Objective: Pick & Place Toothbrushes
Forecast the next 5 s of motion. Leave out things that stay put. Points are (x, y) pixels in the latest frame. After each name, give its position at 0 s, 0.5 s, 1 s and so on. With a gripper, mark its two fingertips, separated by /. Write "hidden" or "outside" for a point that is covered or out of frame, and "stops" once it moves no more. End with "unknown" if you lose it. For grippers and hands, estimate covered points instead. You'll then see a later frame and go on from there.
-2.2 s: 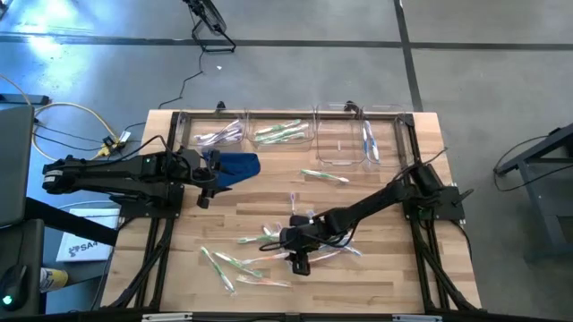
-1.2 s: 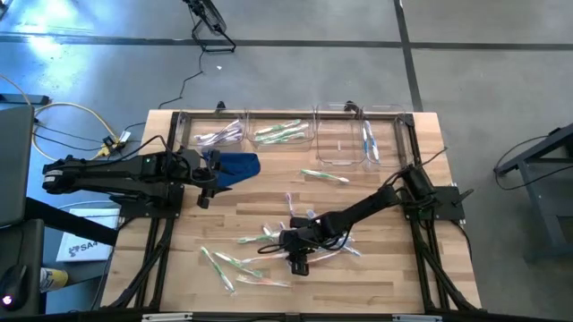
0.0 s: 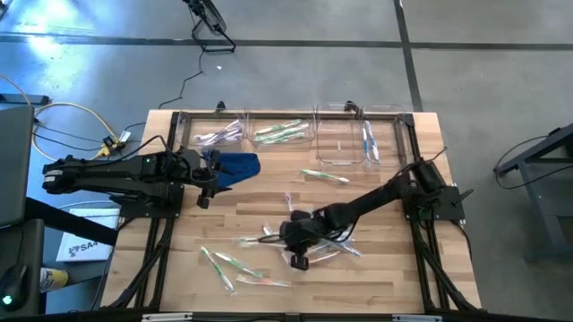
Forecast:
pink wrapped toothbrush: (266, 244) (272, 210) (293, 174) (314, 147) (328, 132) (333, 133) (334, 135) (332, 139) (331, 142) stops
robot's right gripper: (286, 249)/(286, 248) (292, 222)/(292, 221) (312, 188)/(313, 187) (325, 164)/(326, 163) (340, 150)/(341, 149) (344, 144)/(345, 143) (351, 145)/(352, 145) (347, 143)/(348, 143) (343, 143)/(347, 141) stops

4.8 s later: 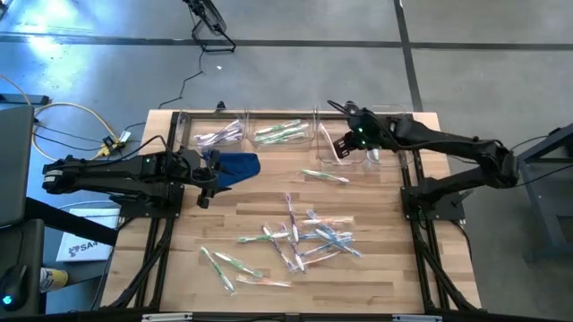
robot's left gripper: (235, 176)/(232, 189) (235, 176)/(232, 189) (235, 176)/(232, 189) (235, 176)/(232, 189) (235, 176)/(232, 189) (240, 191)/(234, 204) (238, 204)/(232, 216) (245, 217)/(240, 230) (254, 227)/(249, 239) (258, 230)/(253, 242) (260, 232)/(255, 244)
robot's right gripper: (343, 139)/(343, 139) (335, 146)/(335, 146) (327, 159)/(327, 159) (317, 185)/(317, 185) (312, 197)/(312, 197) stops

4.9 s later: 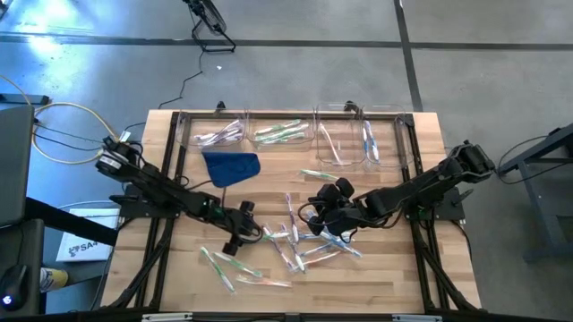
green wrapped toothbrush: (263, 238) (264, 238) (264, 237) (264, 238) (264, 238) (263, 203) (261, 159) (264, 133) (273, 134) (281, 136) (282, 139)
robot's left gripper: (259, 232)/(255, 243) (260, 233)/(256, 245) (260, 234)/(256, 244) (259, 238)/(258, 240) (259, 239)/(258, 240) (261, 204)/(261, 205) (262, 159)/(262, 160) (266, 130)/(266, 131) (275, 124)/(275, 125) (278, 130)/(278, 130) (278, 131)/(278, 133)
robot's right gripper: (310, 199)/(310, 199) (310, 199)/(310, 199) (310, 199)/(310, 199) (310, 199)/(310, 199) (308, 204)/(309, 204) (308, 206)/(308, 206) stops

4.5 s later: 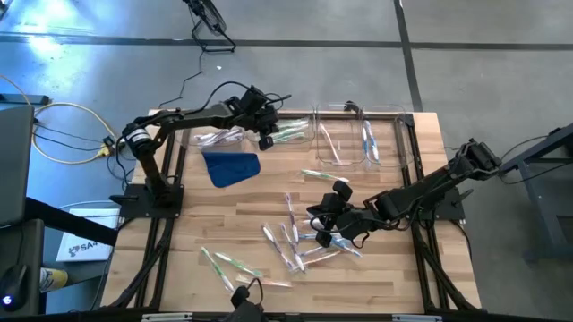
robot's left gripper: (278, 130)/(278, 130) (278, 131)/(278, 133) (277, 127)/(278, 135) (275, 125)/(275, 133) (276, 135)/(276, 136) (255, 161)/(255, 161) (236, 179)/(236, 179) (228, 189)/(228, 189) stops
robot's right gripper: (309, 209)/(309, 209) (309, 209)/(309, 209) (309, 209)/(309, 209) (309, 209)/(309, 209) (309, 206)/(309, 206) (310, 206)/(310, 206) (309, 206)/(310, 206) (309, 206)/(309, 206) (309, 206)/(309, 206) (309, 207)/(309, 207) (333, 225)/(334, 225)

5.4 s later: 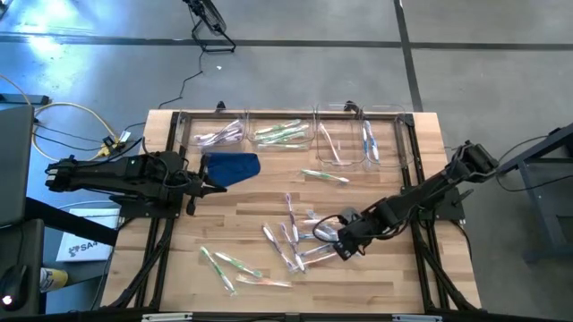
blue wrapped toothbrush: (338, 243) (338, 243) (338, 243) (338, 241) (338, 238) (334, 211) (334, 174) (338, 138) (355, 117) (370, 115) (376, 119)
robot's right gripper: (346, 246)/(353, 241) (352, 256)/(360, 248) (353, 257)/(360, 249) (355, 253)/(356, 251) (357, 255)/(357, 255) (344, 233)/(344, 232) (342, 186)/(342, 185) (345, 159)/(346, 159) (356, 138)/(357, 138) (376, 137)/(377, 137) (382, 141)/(383, 141)

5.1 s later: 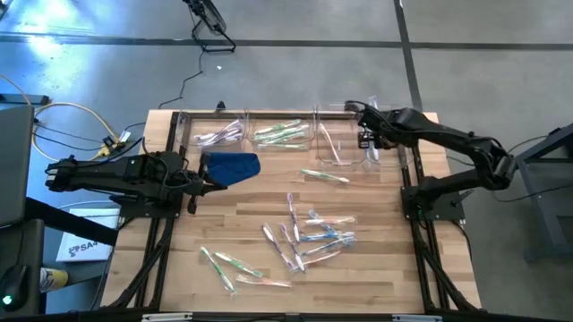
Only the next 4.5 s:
blue wrapped toothbrush: (377, 120) (380, 125) (383, 131) (384, 135) (381, 145) stops
robot's right gripper: (383, 143)/(383, 143) (386, 148)/(387, 148) (387, 148)/(388, 149) (390, 154)/(390, 154) (388, 149)/(393, 149) (379, 147)/(387, 146) (370, 141)/(370, 141) (320, 154)/(320, 154) (313, 195)/(313, 195) (307, 213)/(307, 213)

